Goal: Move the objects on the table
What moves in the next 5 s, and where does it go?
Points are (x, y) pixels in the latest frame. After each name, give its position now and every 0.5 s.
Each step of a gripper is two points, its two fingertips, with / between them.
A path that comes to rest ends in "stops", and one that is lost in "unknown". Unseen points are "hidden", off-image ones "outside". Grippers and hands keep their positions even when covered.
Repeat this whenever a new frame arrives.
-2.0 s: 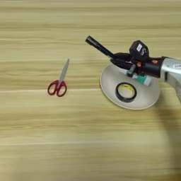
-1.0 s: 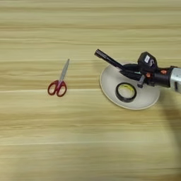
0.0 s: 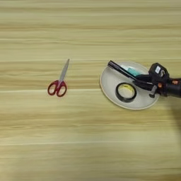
black marker: (127, 74) (129, 77) (130, 79) (131, 81) stops
black robot gripper: (132, 82)/(135, 77) (133, 85)/(137, 77) (134, 87)/(138, 78) (130, 76)/(138, 64) (120, 51)/(134, 35) (108, 48)/(125, 31) (92, 59)/(107, 40) (74, 77)/(87, 56) (66, 83)/(78, 62) (62, 86)/(73, 65) (62, 88)/(72, 66)

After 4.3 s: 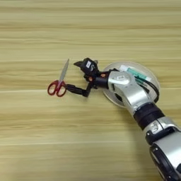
red-handled scissors: (60, 80) (60, 80) (60, 80) (60, 81) (61, 87) (62, 93) (68, 102) (73, 108) (78, 111) stops
black robot gripper: (62, 85)/(74, 64) (62, 87)/(73, 66) (61, 89)/(72, 67) (61, 91)/(71, 69) (64, 97)/(72, 73) (67, 103)/(72, 77) (77, 107)/(80, 81) (86, 113)/(87, 85) (95, 121)/(93, 91) (103, 86)/(108, 58) (112, 57)/(124, 31)

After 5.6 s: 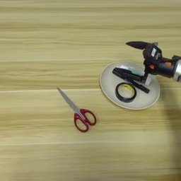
black marker: (131, 81) (131, 81) (131, 81) (131, 81) (127, 83) (116, 88) (107, 92) stops
beige plate: (130, 85) (130, 85) (130, 85) (129, 85) (126, 87) (115, 93) (106, 96) stops
green and white glue stick: (135, 75) (135, 75) (135, 75) (135, 76) (132, 78) (121, 83) (112, 86) stops
black tape roll: (126, 92) (126, 92) (126, 92) (126, 92) (122, 95) (110, 100) (102, 103) stops
black robot gripper: (115, 68)/(126, 43) (112, 79)/(120, 53) (109, 85)/(116, 60) (107, 91)/(111, 66) (100, 95)/(104, 68) (88, 100)/(91, 73) (81, 103)/(82, 75) (82, 95)/(86, 68) (92, 84)/(99, 58) (103, 87)/(112, 64) (107, 90)/(116, 67)

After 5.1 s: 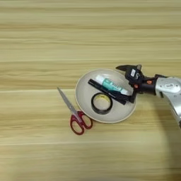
green and white glue stick: (112, 85) (113, 83) (113, 82) (112, 84) (112, 84) (112, 85) (112, 84) (113, 75) (120, 64) (132, 68) (131, 73)
black robot gripper: (108, 91)/(116, 68) (110, 88)/(119, 65) (110, 86)/(119, 63) (107, 87)/(116, 63) (110, 89)/(116, 70) (112, 90)/(116, 77) (114, 90)/(116, 80) (114, 81)/(117, 72) (120, 71)/(125, 62) (132, 74)/(136, 65) (131, 78)/(135, 69)

